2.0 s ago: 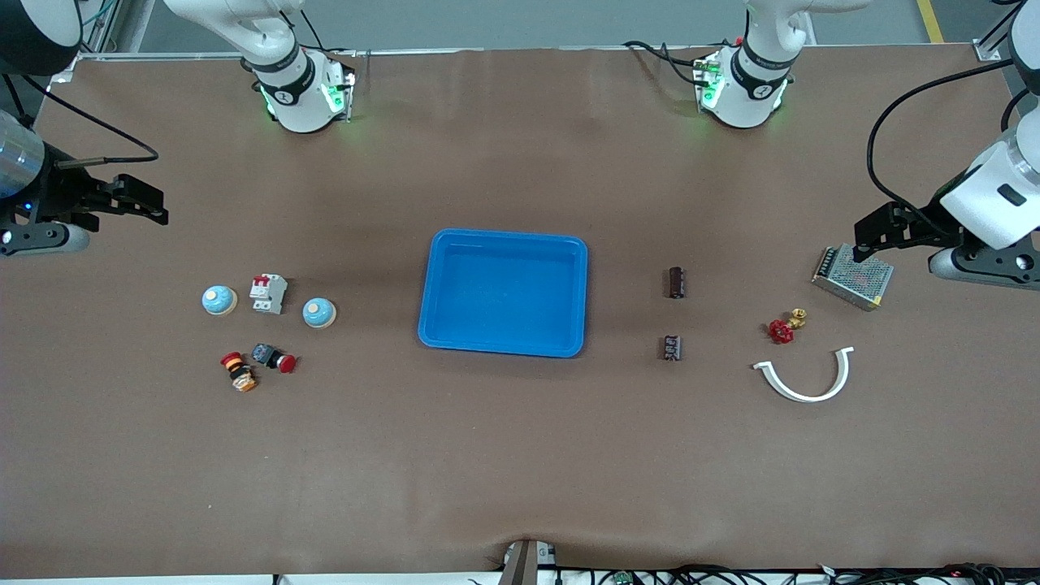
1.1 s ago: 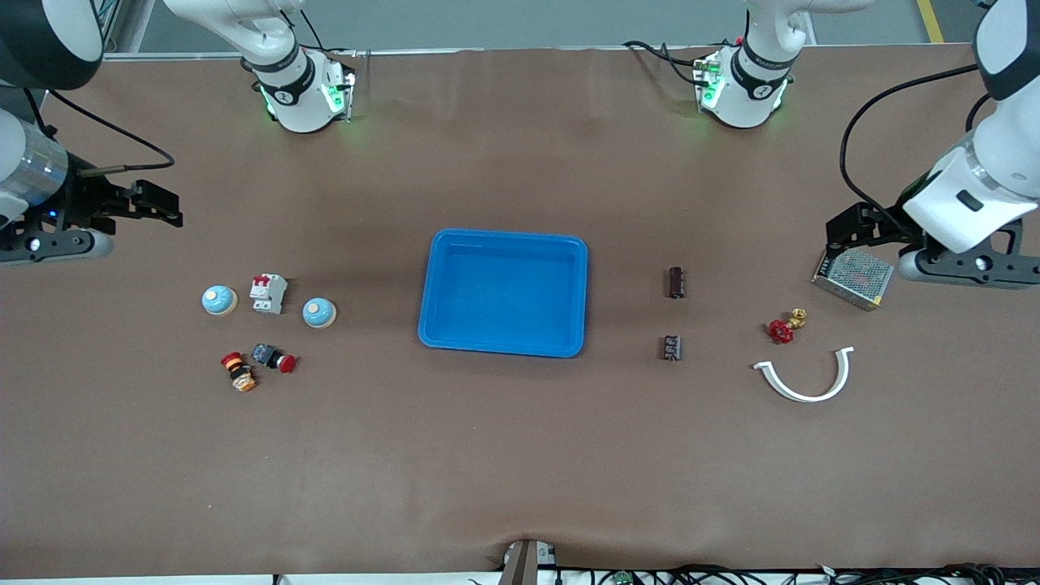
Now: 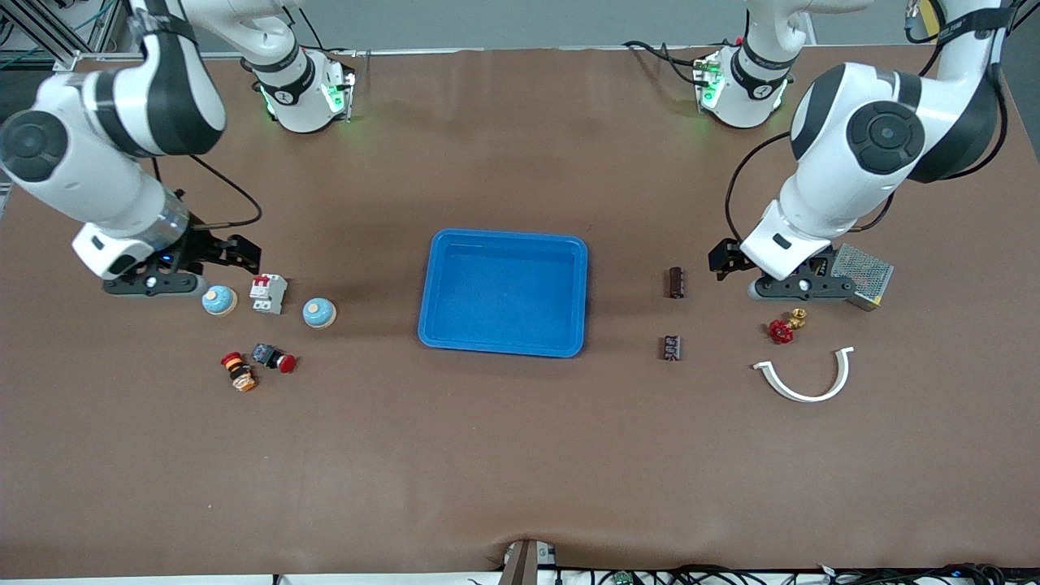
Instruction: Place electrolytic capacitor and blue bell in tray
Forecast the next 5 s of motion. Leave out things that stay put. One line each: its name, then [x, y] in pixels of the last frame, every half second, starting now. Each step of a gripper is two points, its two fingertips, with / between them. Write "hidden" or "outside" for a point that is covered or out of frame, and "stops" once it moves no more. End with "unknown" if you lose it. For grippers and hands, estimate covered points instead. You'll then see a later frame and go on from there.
dark brown electrolytic capacitor: [676, 283] [676, 283] [676, 283] [676, 283] hidden hidden hidden hidden hidden hidden [648, 283]
robot's left gripper: [721, 276]/[776, 276] [703, 285]/[753, 285] [680, 285]/[726, 288] [660, 290]/[703, 294] [657, 288]/[699, 293] [660, 288]/[702, 291] [656, 290]/[697, 293] [657, 287]/[697, 290] [672, 288]/[690, 289] [677, 286]/[692, 285] [654, 289]/[666, 280]
robot's right gripper: [202, 271]/[254, 269] [233, 283]/[281, 281] [261, 308]/[306, 305] [283, 314]/[327, 310] [286, 311]/[328, 308] [289, 311]/[331, 308] [293, 316]/[334, 313] [294, 317]/[335, 314] [300, 318]/[332, 315] [303, 318]/[331, 315] [311, 311]/[340, 309]

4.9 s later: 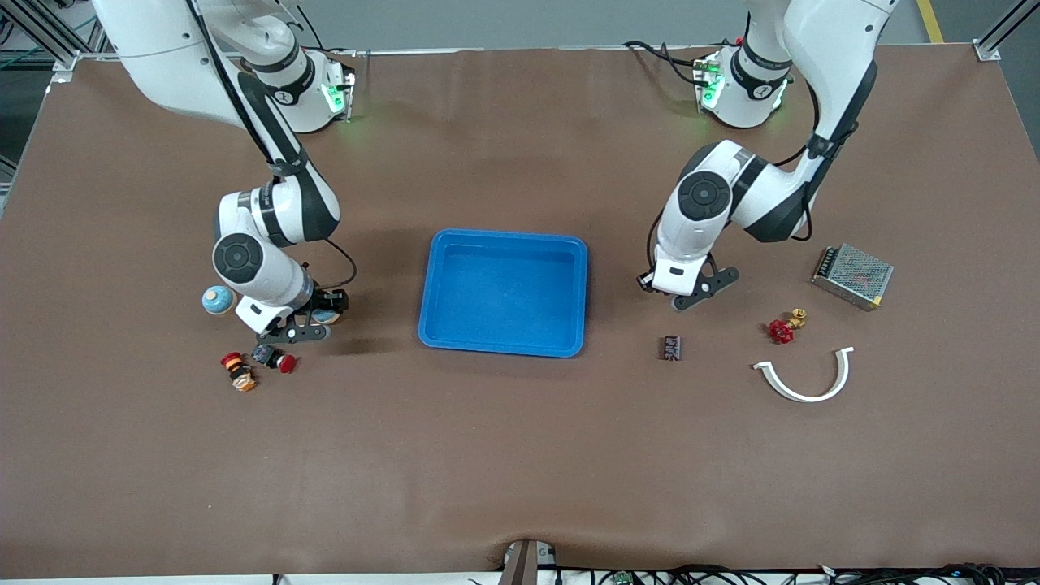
blue bell: [325, 309] [375, 290] [424, 271] [454, 262] [468, 260] stops
dark brown electrolytic capacitor: [653, 283] [625, 284] [597, 286] [558, 292] [547, 291] [534, 276] [535, 272] [540, 274] stops
robot's left gripper: [658, 288]/[671, 281] [635, 292]/[645, 281] [596, 297]/[602, 284] [562, 304]/[564, 290] [549, 301]/[550, 286] [534, 285]/[535, 271] [537, 279]/[538, 266] [543, 282]/[545, 268] stops
robot's right gripper: [309, 312]/[338, 309] [351, 295]/[381, 298] [410, 266]/[438, 272] [440, 257]/[468, 263] [455, 257]/[482, 262] [457, 258]/[483, 264] [452, 254]/[490, 262] [445, 237]/[487, 245] [365, 225]/[414, 227] [243, 247]/[295, 237] [154, 287]/[205, 268]

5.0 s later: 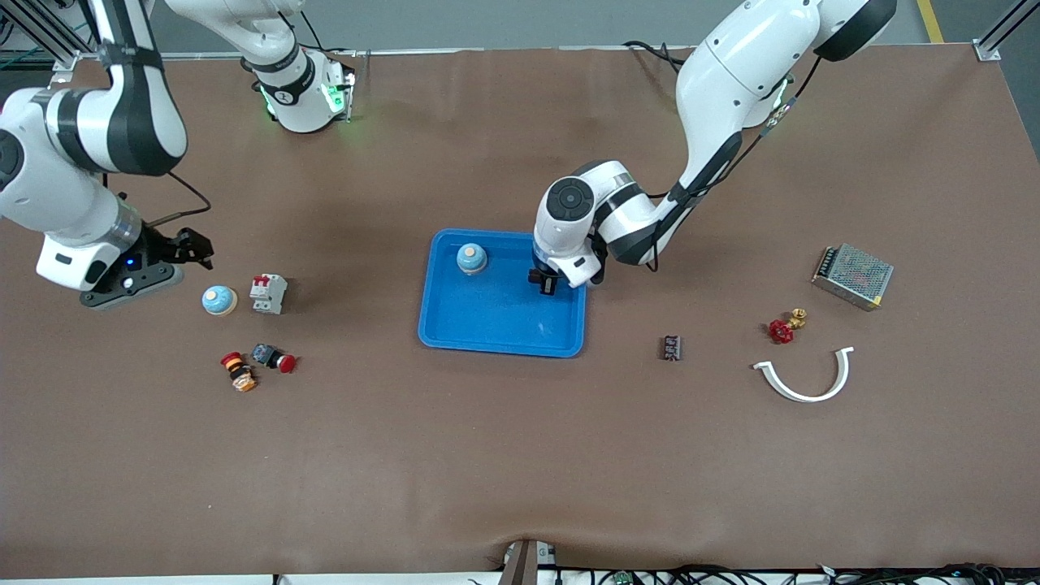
robot's left gripper: [544, 287]/[547, 268] [544, 299]/[549, 261] [549, 304]/[557, 266] [571, 323]/[586, 286] [595, 340]/[619, 306] [622, 350]/[660, 332] [634, 347]/[678, 347] [662, 346]/[705, 352] [661, 347]/[704, 351] [650, 347]/[692, 351] [651, 347]/[687, 351]
robot's right gripper: [156, 286]/[207, 266] [155, 309]/[198, 286] [174, 310]/[214, 287] [180, 310]/[218, 286] [185, 310]/[223, 286] [194, 309]/[230, 285] [195, 310]/[231, 286] [199, 311]/[235, 287] [200, 312]/[236, 288] stops

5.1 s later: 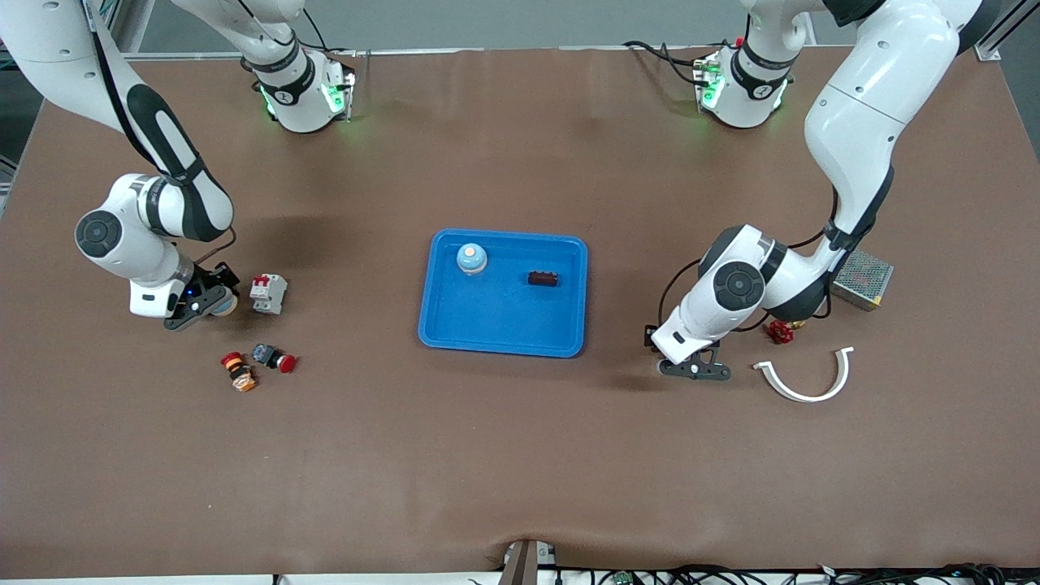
blue bell: [219, 299] [214, 299] [203, 305] [253, 309] [331, 305] [375, 303] [419, 302] [448, 300] [456, 300] [463, 299] [465, 299]
black electrolytic capacitor: hidden hidden hidden [654, 354] [629, 350] [602, 339] [575, 328] [558, 323] [554, 325] [550, 328] [544, 326]
robot's left gripper: [655, 348]/[683, 351] [663, 350]/[678, 351] [666, 354]/[680, 349] [649, 363]/[657, 350] [624, 361]/[627, 346] [592, 344]/[593, 329] [563, 328]/[563, 313] [557, 330]/[557, 315] [553, 336]/[554, 321] [553, 338]/[553, 324] [543, 338]/[543, 324]
robot's right gripper: [208, 310]/[233, 293] [206, 306]/[232, 289] [177, 312]/[205, 294] [240, 309]/[275, 298] [330, 304]/[365, 301] [380, 308]/[414, 307] [416, 298]/[448, 298] [438, 300]/[468, 300] [453, 297]/[482, 298] [443, 295]/[483, 297] [410, 258]/[458, 259]

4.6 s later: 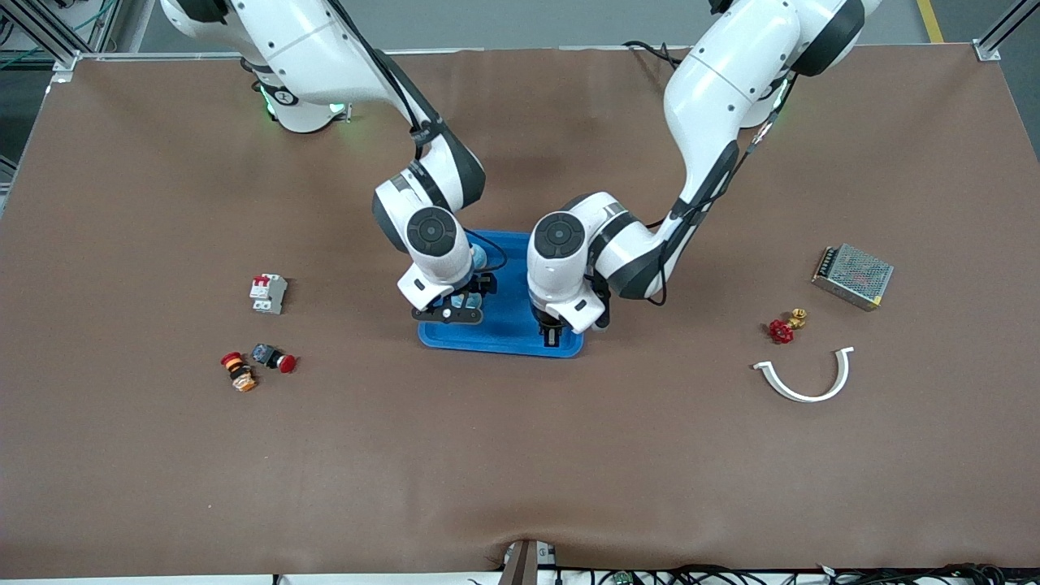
robot's left gripper: [549, 338]/[549, 323] [543, 338]/[543, 324] [534, 331]/[535, 317] [537, 326]/[538, 312] [537, 325]/[538, 311] [536, 329]/[538, 300] [537, 326]/[540, 286] [542, 326]/[548, 286] [582, 357]/[597, 315] [628, 380]/[652, 339] [700, 373]/[740, 342]
robot's right gripper: [439, 290]/[481, 291] [390, 240]/[441, 240] [268, 175]/[327, 166] [128, 173]/[192, 167] [71, 201]/[134, 198] [85, 230]/[148, 227] [11, 267]/[91, 267] [48, 274]/[116, 281] [36, 260]/[103, 259] [45, 246]/[112, 247] [31, 247]/[100, 245]

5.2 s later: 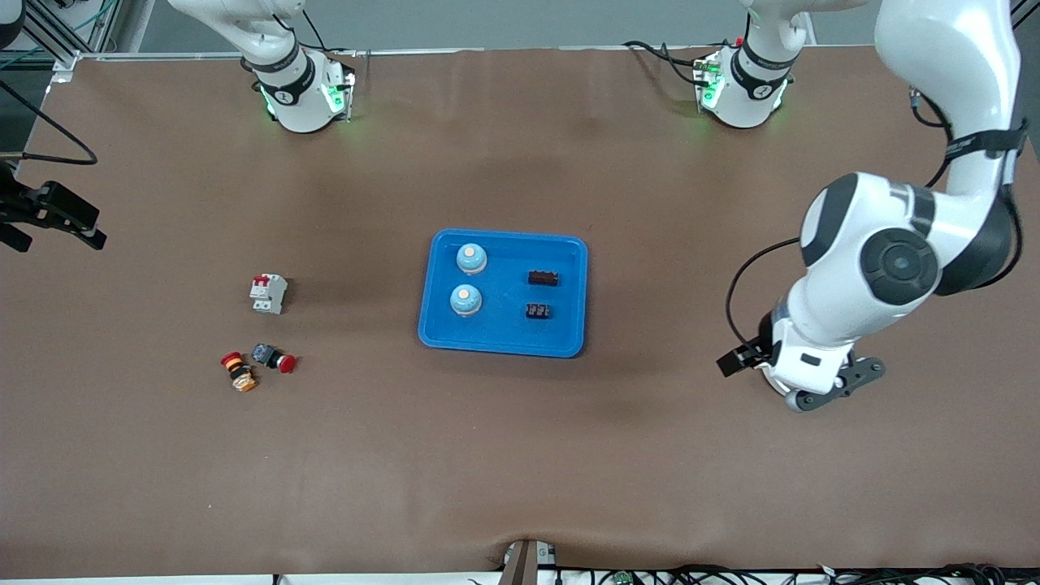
robot's left gripper: [729, 369]/[776, 346] [800, 348]/[856, 338] [832, 332]/[892, 325] [841, 296]/[903, 296] [861, 241]/[926, 245] [888, 198]/[958, 204] [899, 183]/[972, 190] [902, 206]/[974, 213] [905, 214]/[977, 223] stops
robot's right gripper: [33, 247]/[101, 244] [35, 247]/[104, 244] [33, 247]/[101, 244] [27, 250]/[96, 249] [23, 249]/[93, 247] [16, 253]/[86, 252] stops

